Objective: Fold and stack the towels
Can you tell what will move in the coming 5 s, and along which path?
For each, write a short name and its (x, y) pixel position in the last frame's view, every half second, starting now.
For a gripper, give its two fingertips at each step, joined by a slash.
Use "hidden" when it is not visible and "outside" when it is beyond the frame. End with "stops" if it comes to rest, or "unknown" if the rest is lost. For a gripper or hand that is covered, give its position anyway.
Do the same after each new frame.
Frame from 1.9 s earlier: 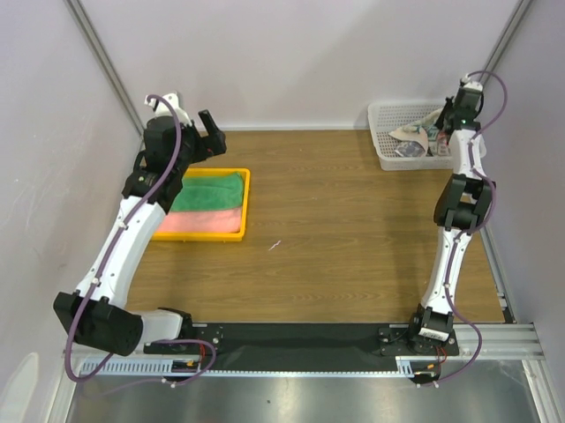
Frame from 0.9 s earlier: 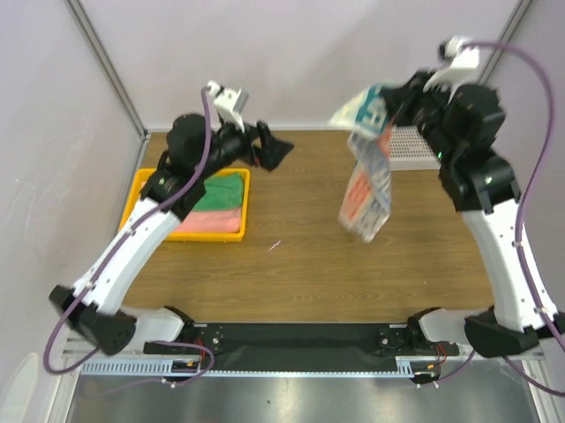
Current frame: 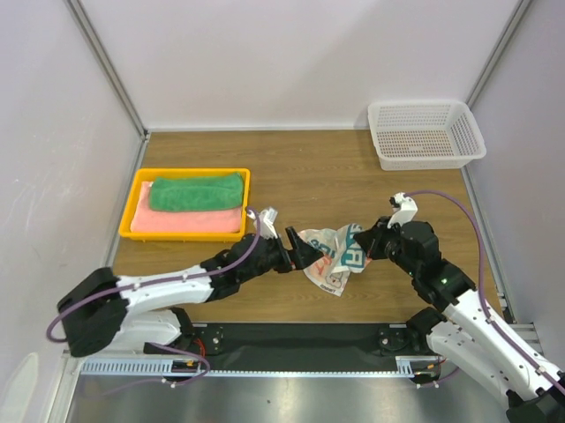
striped towel with lettering: (335, 255) (336, 255) (325, 240) (313, 225) (300, 211) (293, 209) (327, 241) (349, 259) stops
robot's left gripper: (302, 256)/(322, 253) (328, 258)/(340, 247) (336, 253)/(341, 246) (330, 213)/(330, 213) (298, 146)/(298, 146) (326, 161)/(326, 161) (404, 250)/(405, 251) (317, 228)/(346, 238) (267, 259)/(293, 256) (283, 270)/(304, 259) (288, 272)/(305, 259)
robot's right gripper: (356, 235)/(356, 235) (358, 233)/(358, 233) (357, 227)/(357, 227) (358, 218)/(383, 223) (399, 199)/(427, 213) (402, 206)/(431, 221) (426, 204)/(454, 223) (408, 218)/(434, 236) (391, 238)/(414, 256) (389, 226)/(408, 242) (381, 237)/(398, 251)

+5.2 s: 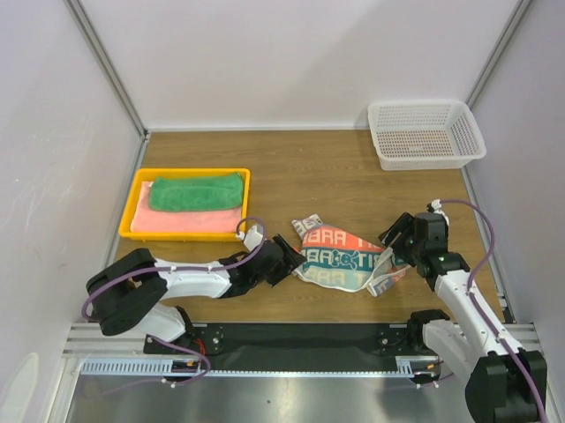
striped towel with lettering: (348, 258) (349, 255) (329, 236) (296, 215) (264, 194) (312, 204) (336, 227) (336, 227) (335, 226) (331, 222) (326, 224)
robot's left gripper: (290, 271)/(305, 259) (295, 260)/(295, 260) (276, 208)/(276, 208) (267, 186)/(267, 186) (252, 193)/(252, 193) (343, 258)/(343, 258) (327, 236)/(357, 250) (309, 257)/(334, 266) (311, 271)/(334, 280) (299, 279)/(322, 287) (285, 279)/(311, 289)
robot's right gripper: (381, 236)/(397, 248) (392, 244)/(392, 244) (409, 196)/(409, 196) (359, 134)/(359, 134) (299, 101)/(299, 101) (342, 161)/(342, 161) (341, 144)/(358, 143) (327, 182)/(344, 183) (319, 191)/(335, 192) (318, 178)/(334, 180) (316, 180)/(335, 183)

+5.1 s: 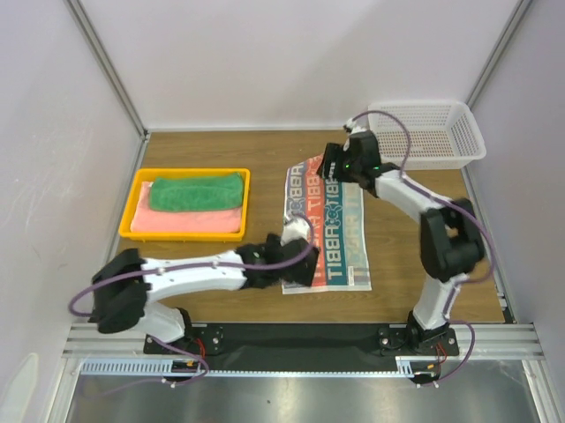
robot's left gripper: (281, 262)/(310, 271) (269, 246)/(294, 245) (279, 254)/(302, 253) (271, 289)/(293, 285) (276, 295)/(294, 289) (280, 294)/(292, 288) (280, 289)/(287, 286) (279, 286)/(279, 286) (278, 278)/(278, 278) (274, 279)/(278, 278) (269, 282)/(287, 276)
robot's right gripper: (318, 172)/(339, 175) (358, 222)/(381, 230) (357, 248)/(374, 254) (363, 280)/(379, 289) (366, 284)/(375, 290) (366, 286)/(370, 288) (368, 286)/(368, 286) (367, 285)/(368, 286) (358, 280)/(370, 288) (358, 281)/(366, 286) (362, 285)/(362, 285)

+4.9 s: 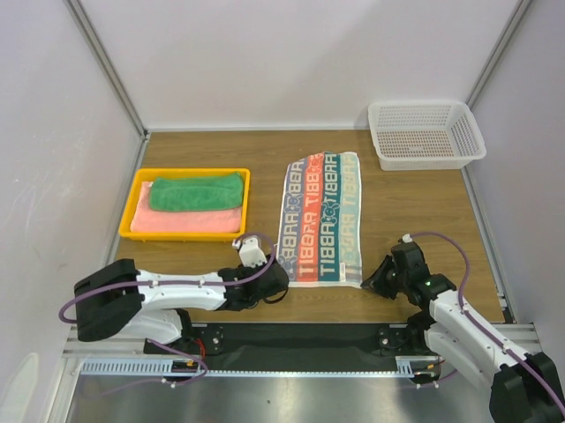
robot's left gripper: (269, 283)/(285, 277) (273, 281)/(289, 275) (277, 280)/(283, 278) (275, 273)/(275, 273) (283, 265)/(283, 265) (291, 257)/(291, 257) (291, 257)/(291, 257) (290, 255)/(290, 255) (288, 257)/(288, 257) (264, 281)/(286, 270) (281, 290)/(298, 274)
robot's right gripper: (362, 285)/(362, 285) (361, 279)/(361, 279) (360, 275)/(360, 275) (359, 273)/(359, 273) (344, 277)/(360, 289) (340, 272)/(350, 295) (338, 273)/(345, 298) (345, 272)/(349, 286) (353, 280)/(353, 281) stops

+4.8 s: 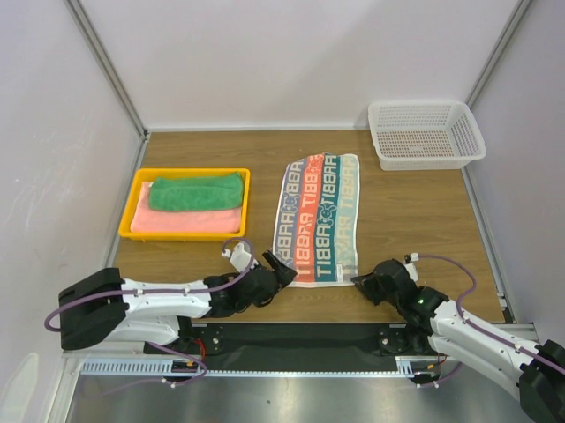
robot's left gripper: (275, 287)/(295, 273) (288, 293)/(303, 274) (290, 290)/(305, 272) (278, 283)/(293, 268) (267, 278)/(281, 265) (274, 280)/(286, 264) (284, 294)/(297, 278) (299, 291)/(312, 276) (291, 287)/(303, 274) (285, 282)/(291, 275) (278, 281)/(281, 279)

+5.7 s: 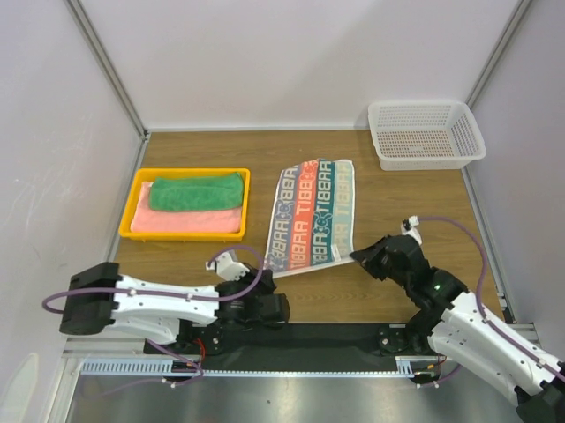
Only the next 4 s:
striped towel with lettering: (312, 219) (311, 212) (314, 184) (310, 139) (313, 117) (312, 147) (316, 182) (321, 201) (325, 199)
robot's left gripper: (267, 271)/(267, 271) (263, 214)/(263, 214) (261, 136)/(261, 136) (259, 78)/(259, 78) (269, 45)/(269, 45) (268, 113)/(268, 113) (277, 168)/(277, 168) (269, 140)/(269, 140) (273, 156)/(273, 156)
robot's right gripper: (353, 254)/(354, 254) (366, 197)/(366, 197) (373, 134)/(373, 134) (372, 80)/(373, 80) (372, 55)/(372, 55) (364, 100)/(364, 100) (383, 175)/(383, 175) (392, 141)/(392, 141) (404, 157)/(404, 157)

